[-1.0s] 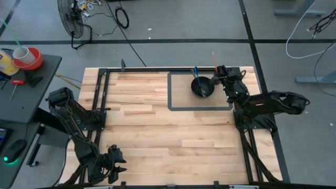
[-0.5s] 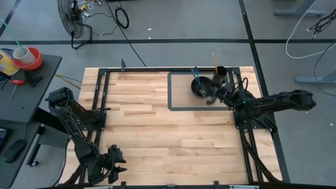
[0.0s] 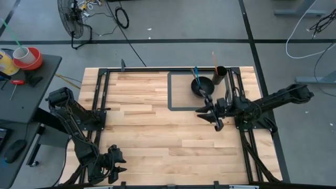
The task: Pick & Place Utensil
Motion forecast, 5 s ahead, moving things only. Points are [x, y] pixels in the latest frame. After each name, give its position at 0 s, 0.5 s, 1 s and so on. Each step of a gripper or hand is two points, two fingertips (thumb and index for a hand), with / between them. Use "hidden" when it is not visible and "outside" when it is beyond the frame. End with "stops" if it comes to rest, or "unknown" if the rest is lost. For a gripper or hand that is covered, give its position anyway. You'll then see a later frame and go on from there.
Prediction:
robot's left gripper: [126, 163]/[127, 170] [126, 163]/[127, 170] [126, 164]/[127, 171] [128, 165]/[129, 171] [147, 140]/[148, 147] [167, 124]/[166, 131] [142, 99]/[143, 106] [130, 94]/[132, 100] [132, 105]/[133, 111] stops
robot's right gripper: [197, 115]/[196, 111] [197, 117]/[195, 113] [202, 119]/[200, 115] stops

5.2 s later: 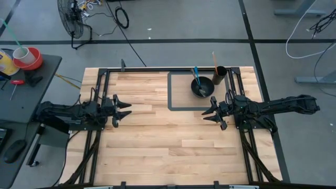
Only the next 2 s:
human hand: outside [18, 163]/[5, 151] [20, 157]/[15, 145] stops

